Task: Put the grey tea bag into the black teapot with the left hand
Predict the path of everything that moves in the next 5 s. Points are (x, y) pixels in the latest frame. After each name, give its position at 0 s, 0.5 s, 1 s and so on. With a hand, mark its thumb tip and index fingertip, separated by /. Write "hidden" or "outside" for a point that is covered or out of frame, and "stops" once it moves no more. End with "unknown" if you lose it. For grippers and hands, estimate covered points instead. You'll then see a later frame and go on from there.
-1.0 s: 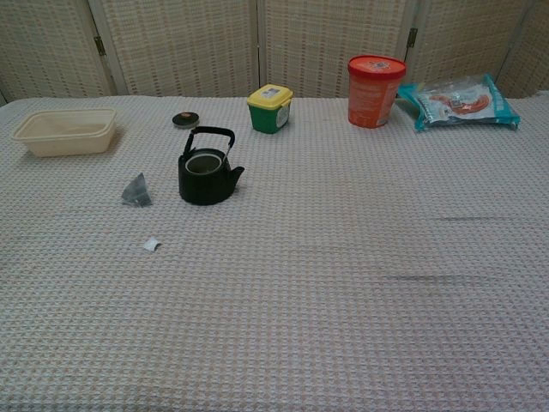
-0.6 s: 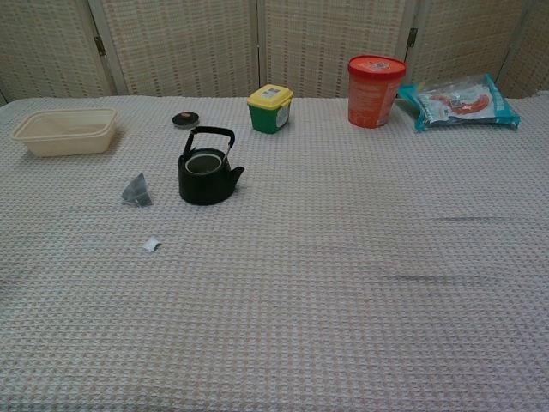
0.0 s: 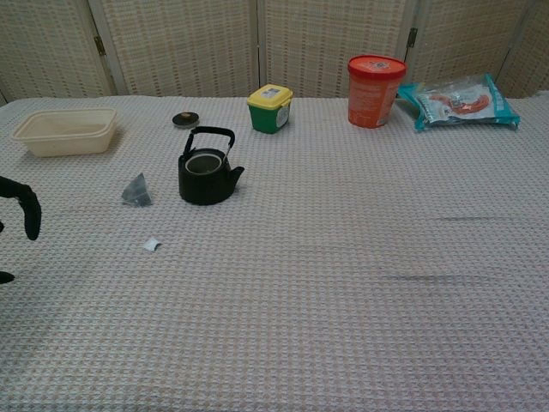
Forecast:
grey pyramid tea bag: (136, 192) (136, 192) (136, 192) (136, 192) (136, 192) (136, 192) (136, 192) (136, 192) (164, 209) (191, 137) (207, 175)
left robot hand: (13, 277)/(33, 238) (118, 260)/(133, 233) (157, 251)/(168, 226) (159, 252)/(169, 233) (154, 251)/(160, 238) (147, 247)/(150, 238) (139, 231)/(143, 226) (136, 200)/(140, 195) (151, 123)/(154, 118) (184, 70)/(188, 64) (192, 73)/(196, 68)

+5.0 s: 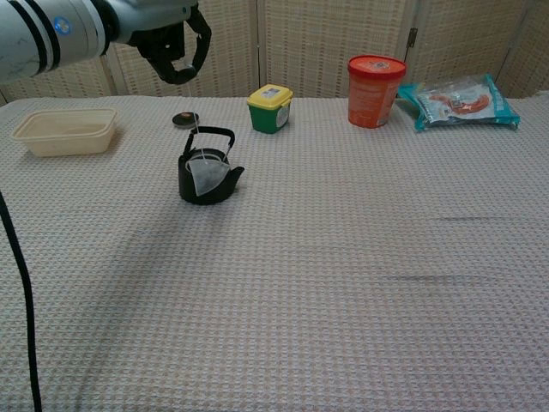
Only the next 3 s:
grey pyramid tea bag: (207, 175) (187, 168) (213, 141) (204, 157) (202, 167) stops
left robot hand: (192, 73)/(196, 68) (190, 73)/(194, 68) (193, 61)/(196, 57) (179, 82)/(183, 77) (154, 108)/(156, 103) (105, 176)/(148, 115) (61, 203)/(126, 124)

